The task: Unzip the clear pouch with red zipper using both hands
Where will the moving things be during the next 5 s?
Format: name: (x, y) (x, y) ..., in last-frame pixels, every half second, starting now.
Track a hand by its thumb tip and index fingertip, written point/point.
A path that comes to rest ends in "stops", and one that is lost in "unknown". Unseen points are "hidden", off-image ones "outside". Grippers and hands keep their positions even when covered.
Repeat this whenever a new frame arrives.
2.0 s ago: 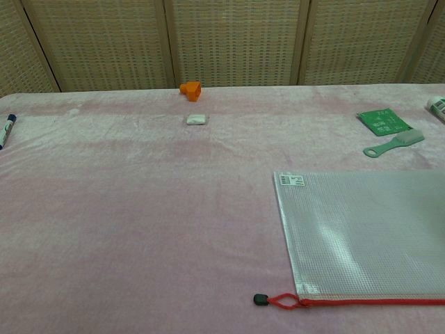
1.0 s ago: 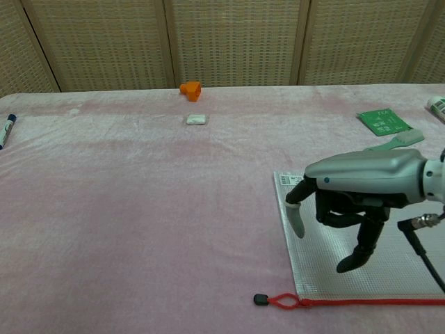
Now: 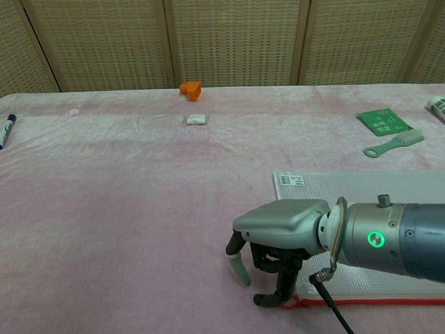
clear mesh pouch with red zipper: (403, 235) (403, 235) (403, 235) (403, 235) (402, 233) (386, 224) (349, 211) (315, 201) (298, 197) (291, 197) (293, 196)
left robot hand: outside outside outside outside outside outside outside outside outside (120, 138)/(141, 79) (181, 143)/(203, 93)
right robot hand: (261, 302)/(249, 285) (274, 304)/(262, 288) (278, 301)/(269, 289) (276, 298)/(274, 292) (272, 287)/(269, 283) (256, 239)/(253, 236) (235, 147)/(233, 143) (211, 69)/(209, 64) (199, 49)/(197, 45) (206, 48)/(203, 44) (214, 41)/(212, 37)

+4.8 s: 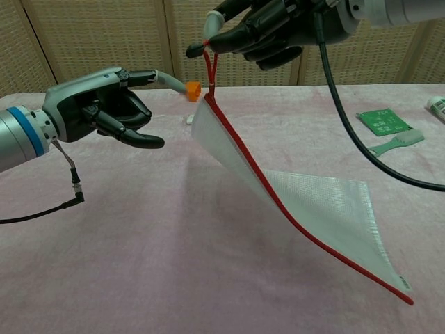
clear mesh pouch with red zipper: (292, 196) (294, 196) (296, 196) (293, 188) (273, 173) (271, 166) (252, 121) (228, 90) (214, 77) (212, 77) (210, 118)
left robot hand: (163, 143)/(186, 91) (207, 141)/(229, 95) (223, 129)/(229, 106) (213, 102)/(211, 97) (212, 81)/(210, 79) (213, 68)/(211, 68) (197, 28)/(195, 28) (168, 5)/(167, 5) (148, 0)/(146, 0) (143, 0)/(141, 0) (124, 7)/(129, 0)
right robot hand: (210, 44)/(208, 40) (220, 38)/(218, 33) (225, 40)/(222, 35) (230, 46)/(228, 42) (262, 85)/(259, 81) (255, 104)/(253, 99) (276, 120)/(273, 115) (320, 143)/(317, 139) (359, 159)/(355, 156) (373, 160)/(369, 157) (399, 151)/(375, 119)

